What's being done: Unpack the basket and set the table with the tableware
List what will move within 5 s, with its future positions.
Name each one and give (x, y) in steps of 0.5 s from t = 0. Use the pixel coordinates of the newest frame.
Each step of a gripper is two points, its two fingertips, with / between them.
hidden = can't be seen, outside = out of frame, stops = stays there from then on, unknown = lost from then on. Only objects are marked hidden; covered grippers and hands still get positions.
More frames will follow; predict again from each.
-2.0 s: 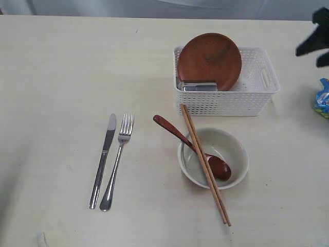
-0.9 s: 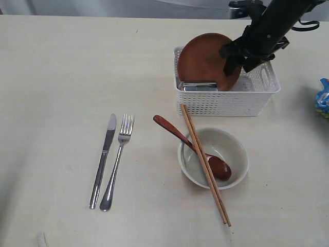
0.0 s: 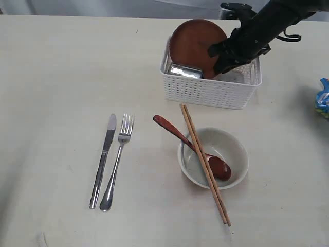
white plastic basket: (211, 73) (193, 63) (193, 62) (189, 62) (181, 60) (169, 59) (138, 56) (135, 55) stops
brown wooden plate: (199, 50) (179, 37) (200, 16) (218, 14) (232, 40) (241, 65) (214, 69) (215, 75) (204, 85) stops
steel cup: (184, 75) (170, 68) (172, 61) (171, 57) (167, 55) (159, 54) (131, 50) (129, 50) stops
robot's right gripper: (191, 102)/(196, 101) (168, 93)/(173, 92) (173, 64)/(179, 62) (241, 48)/(247, 48) (284, 99)/(292, 100) (230, 119)/(236, 121) (216, 124)/(222, 125) (213, 128)/(219, 129) (207, 131)/(217, 133) (223, 107)/(233, 108) (315, 102)/outside

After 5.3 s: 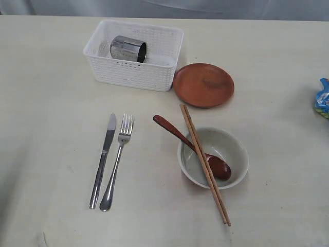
blue snack bag: (324, 99) (324, 98) (324, 97) (303, 86) (268, 70) (232, 54) (211, 69) (206, 78) stops
robot's right gripper: outside (313, 115)/outside (312, 112)/outside (326, 116)/outside (323, 120)/(328, 122) (230, 87)/(232, 88) (189, 103)/(192, 103) (175, 109)/(202, 108) (116, 52)/(146, 58) (83, 76)/(111, 83) (86, 76)/(113, 84)

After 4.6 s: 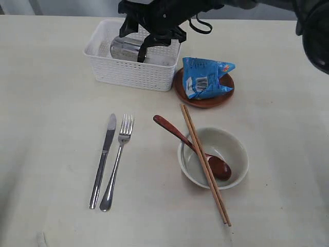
white plastic basket: (135, 55) (137, 54) (140, 55) (142, 54) (141, 51) (139, 49) (138, 49) (130, 47) stops
brown wooden plate: (204, 85) (206, 86) (209, 86) stops
blue snack bag: (206, 78) (208, 79) (211, 79) stops
steel cup: (129, 50) (129, 49) (132, 48) (133, 47) (129, 43) (128, 42) (130, 43) (120, 41) stops
robot's right gripper: (85, 76)/(112, 83) (86, 79)/(112, 87) (94, 90)/(110, 93) (98, 85)/(117, 88) (104, 85)/(105, 85) (88, 69)/(88, 69) (95, 73)/(114, 77) (94, 80)/(111, 85) (130, 65)/(131, 65) outside outside

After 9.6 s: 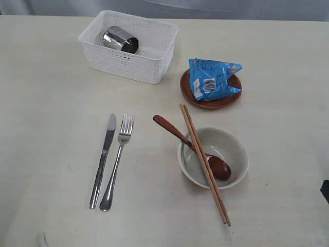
robot's left gripper: outside outside (11, 22)/(11, 22) (78, 41)/(82, 41) (116, 47)/(137, 68) (113, 52)/(135, 72) (117, 62)/(128, 73) (121, 62)/(121, 62) (107, 43)/(134, 54) (107, 52)/(133, 60) (106, 55)/(131, 65)

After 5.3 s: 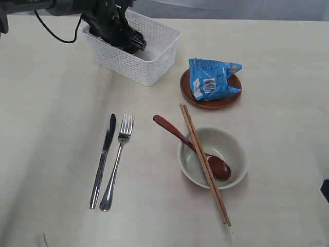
white plastic basket: (132, 47) (120, 49) (115, 48) (111, 47) stops
steel cup: (123, 40) (133, 39) (122, 25) (113, 15) (97, 26) (63, 73) (57, 109) (64, 117) (74, 101) (71, 102) (70, 103)
robot's left gripper: (105, 63)/(129, 73) (109, 69)/(109, 69) (94, 62)/(95, 63) (84, 38)/(85, 38) (66, 50)/(67, 50) (35, 83)/(36, 84) (22, 153)/(24, 153) (23, 160)/(24, 160) (48, 132)/(48, 132) (39, 130)/(40, 130) (39, 132)/(39, 132)

